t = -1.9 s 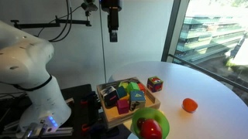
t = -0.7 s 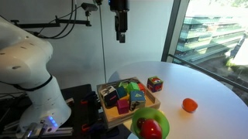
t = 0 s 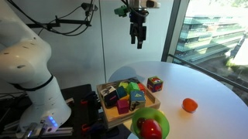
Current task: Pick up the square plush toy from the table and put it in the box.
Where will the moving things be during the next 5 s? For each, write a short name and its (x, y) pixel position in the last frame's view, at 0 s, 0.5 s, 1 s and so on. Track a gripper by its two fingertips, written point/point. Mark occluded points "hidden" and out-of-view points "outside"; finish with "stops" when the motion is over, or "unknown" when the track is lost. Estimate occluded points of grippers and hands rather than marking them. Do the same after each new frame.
gripper: (139, 49)/(133, 44) (148, 53)/(141, 48) (155, 58)/(148, 53) (161, 63)/(154, 58) (164, 66)/(156, 61) (164, 66)/(156, 61) (162, 70)/(155, 65) (159, 77)/(153, 71) (159, 80)/(152, 74) (159, 82)/(153, 76) (159, 83)/(152, 77)

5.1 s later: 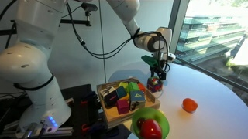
multicolored plush cube: (155, 85) (156, 85) (158, 83) (159, 78) (154, 77) (147, 79) (139, 82) (130, 84) (127, 88) stops
gripper: (159, 84)/(153, 78) (160, 85)/(155, 81) (160, 81)/(157, 79) (161, 76)/(158, 74) (157, 74)/(154, 72) (149, 77)/(146, 75) (140, 79)/(137, 77) (131, 82)/(129, 80) (128, 86)/(126, 84) (129, 87)/(124, 84) (135, 83)/(127, 77)

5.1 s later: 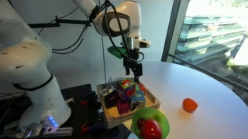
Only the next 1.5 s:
gripper: (136, 82)/(128, 75) (141, 74)/(134, 67) (141, 69)/(133, 62) (141, 64)/(133, 57)

